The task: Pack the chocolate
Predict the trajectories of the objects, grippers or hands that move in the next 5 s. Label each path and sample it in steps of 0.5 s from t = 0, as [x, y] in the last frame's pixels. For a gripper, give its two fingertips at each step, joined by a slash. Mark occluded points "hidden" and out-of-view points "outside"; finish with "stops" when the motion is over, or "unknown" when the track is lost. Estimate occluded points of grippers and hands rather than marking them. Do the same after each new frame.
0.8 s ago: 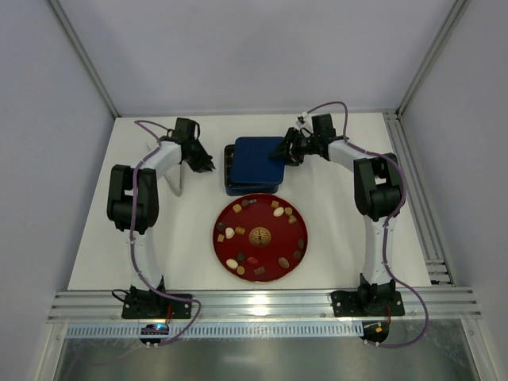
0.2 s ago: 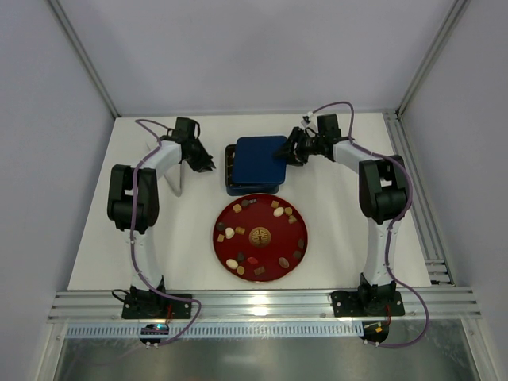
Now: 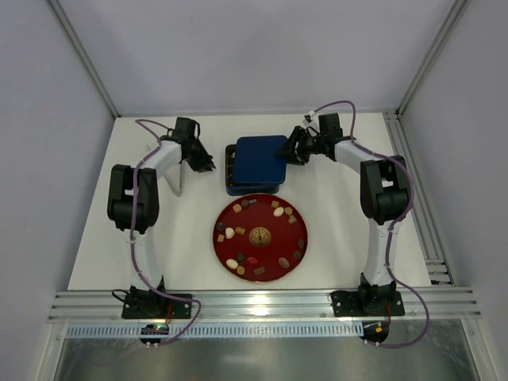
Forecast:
dark blue tin lid: [260, 160] [260, 161] [258, 161] [256, 161] [254, 162] [252, 163] [250, 164] stops
robot's left gripper: [213, 169]/[215, 168] [213, 170]/[215, 168] [218, 169]/[220, 168] [221, 168]/[223, 166] [223, 167]/[225, 166] [223, 167]/[225, 165] [223, 167]/[224, 166] [222, 169]/[224, 168] stops
robot's right gripper: [274, 155]/[280, 161] [277, 158]/[283, 163] [278, 157]/[283, 160] [276, 160]/[281, 163] [273, 159]/[278, 162] [272, 161]/[277, 163] [270, 162]/[276, 164] [270, 167]/[276, 167] [270, 171]/[277, 171] [269, 174]/[277, 173] [273, 180]/[282, 179]

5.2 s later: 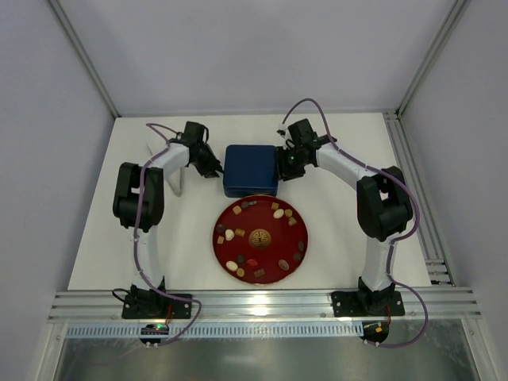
robot's left gripper: [220, 176]/[223, 173] [210, 174]/[219, 166] [208, 178]/[220, 169] [214, 188]/[226, 180] [217, 187]/[227, 181] [219, 187]/[229, 181] [222, 186]/[231, 181] [223, 185]/[233, 179] [214, 171]/[226, 164] [207, 161]/[222, 155] [189, 168]/[208, 165]
robot's right gripper: [274, 181]/[282, 180] [272, 181]/[281, 180] [272, 181]/[280, 180] [271, 181]/[280, 180] [271, 180]/[279, 179] [271, 181]/[279, 181] [273, 178]/[280, 178] [274, 174]/[281, 174] [276, 173]/[284, 174] [287, 144]/[307, 145] [311, 162]/[337, 163]

